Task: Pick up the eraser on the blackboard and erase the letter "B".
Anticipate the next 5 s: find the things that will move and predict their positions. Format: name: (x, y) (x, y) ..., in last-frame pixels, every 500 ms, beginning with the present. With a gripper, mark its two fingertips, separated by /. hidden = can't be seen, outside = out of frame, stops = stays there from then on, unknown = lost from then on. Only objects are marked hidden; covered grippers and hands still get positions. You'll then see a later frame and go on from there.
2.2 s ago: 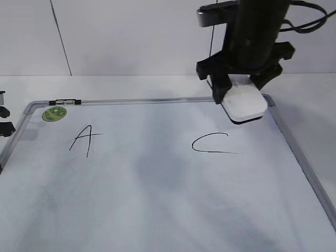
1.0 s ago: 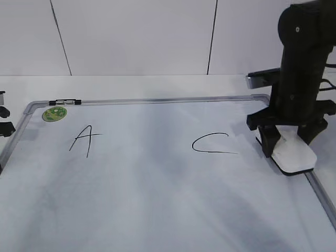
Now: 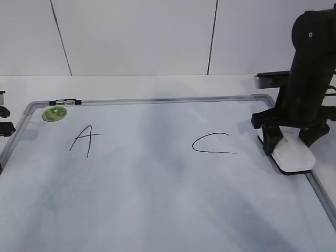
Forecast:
robot's right gripper: (270, 152)/(297, 149) (269, 154)/(295, 151) (269, 155)/(295, 151) (269, 154)/(295, 151) (268, 155)/(296, 152) (270, 156)/(297, 152) (272, 159)/(302, 154) (272, 156)/(304, 151) (261, 132)/(292, 129) (264, 110)/(296, 109) (263, 96)/(296, 96)

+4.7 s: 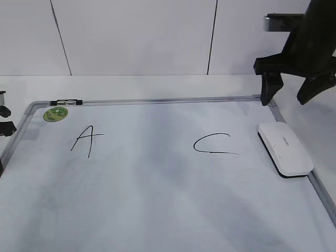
robot's left gripper: (27, 159)/(28, 159) (23, 158)/(31, 157) (26, 130)/(38, 129) outside/(10, 85) outside outside stops
robot's right gripper: (264, 103)/(297, 101) (264, 95)/(297, 95) (267, 87)/(301, 87) (299, 48)/(321, 49) outside outside stops

